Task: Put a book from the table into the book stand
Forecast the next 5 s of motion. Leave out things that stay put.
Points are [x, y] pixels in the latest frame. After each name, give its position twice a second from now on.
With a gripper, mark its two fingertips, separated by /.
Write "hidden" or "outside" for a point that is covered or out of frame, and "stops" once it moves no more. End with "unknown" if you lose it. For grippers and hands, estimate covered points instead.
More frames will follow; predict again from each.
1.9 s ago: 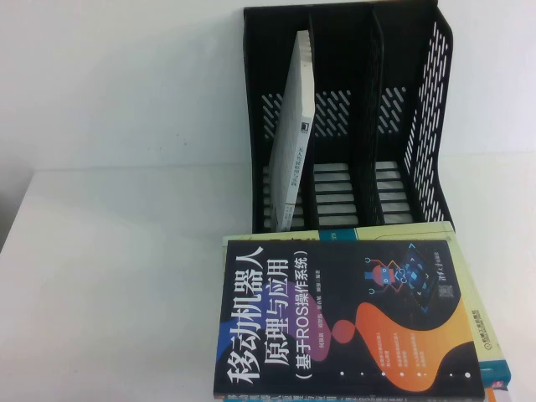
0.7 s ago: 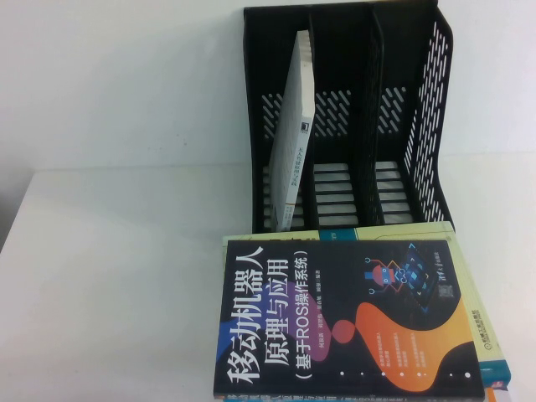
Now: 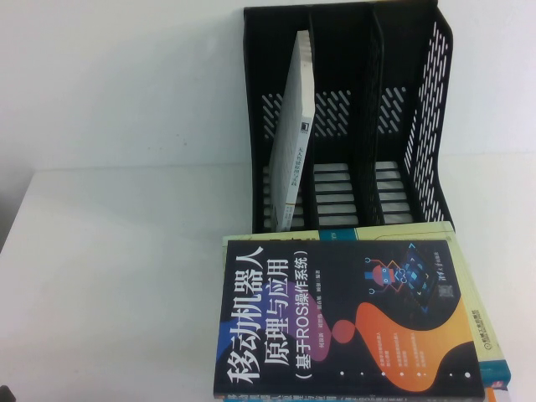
dark book with orange cover design: [344, 320] [344, 320] [344, 320] [344, 320] [344, 320] [344, 320] [344, 320] [340, 320] [320, 320] [310, 319] [303, 319]
robot's left gripper: [20, 399]/[20, 399] outside outside outside outside [38, 190]/[38, 190] [150, 273]/[150, 273] [138, 269]/[138, 269] [130, 286]/[130, 286] [124, 290]/[124, 290] [127, 317]/[135, 307]
robot's right gripper: outside outside outside outside outside outside [527, 308]/[527, 308] [480, 315]/[480, 315] [435, 318]/[435, 318] [431, 318]/[431, 318] [422, 313]/[422, 313]

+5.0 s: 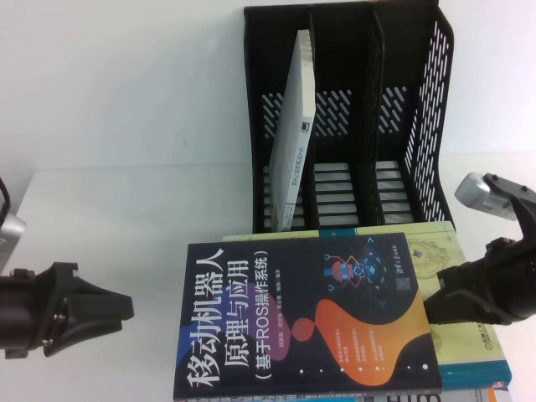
dark book with orange cover design: [303, 319] [303, 319] [301, 319] [299, 319] [297, 318] [297, 316] [285, 220] [270, 101] [323, 77] [314, 78] [312, 87]
robot's left gripper: [127, 317]/[135, 307] [152, 315]/[161, 290] [192, 320]/[206, 284] [191, 313]/[206, 277] [218, 323]/[235, 290] [224, 309]/[227, 303] [210, 221]/[213, 217] [213, 67]/[220, 62] [273, 36]/[284, 31] [277, 23]/[288, 20] [280, 26]/[291, 23]
robot's right gripper: [422, 313]/[422, 313] [424, 318]/[424, 318] [425, 321]/[425, 321] [423, 322]/[423, 322] [417, 320]/[417, 320] [418, 319]/[418, 319] [423, 302]/[423, 302] [444, 271]/[444, 271] [445, 267]/[445, 267] [443, 192]/[443, 192] [416, 82]/[416, 82]

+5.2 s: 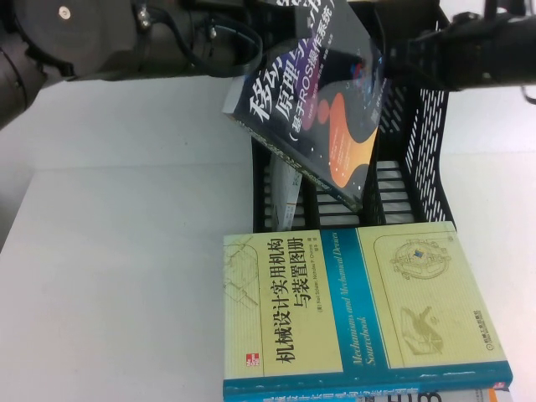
dark book with orange cover design: [312, 91] [292, 81] [319, 101] [325, 109] [332, 116] [338, 124] stops
robot's left gripper: [284, 35]/[295, 32] [279, 17]/[290, 15] [334, 56]/[345, 55] [346, 65]/[356, 64] [343, 78]/[374, 76] outside outside outside outside outside [8, 282]/[9, 282]
robot's right gripper: [385, 70]/[385, 70] [349, 69]/[349, 69] [354, 90]/[354, 90] [354, 117]/[354, 117] [351, 125]/[351, 125] [352, 123]/[352, 123] [325, 117]/[325, 117] [423, 37]/[423, 37] outside outside outside

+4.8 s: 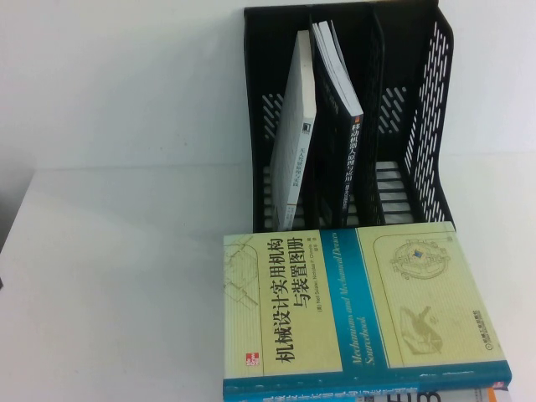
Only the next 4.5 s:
robot's left gripper: [1, 269]/[1, 269] outside outside outside stops

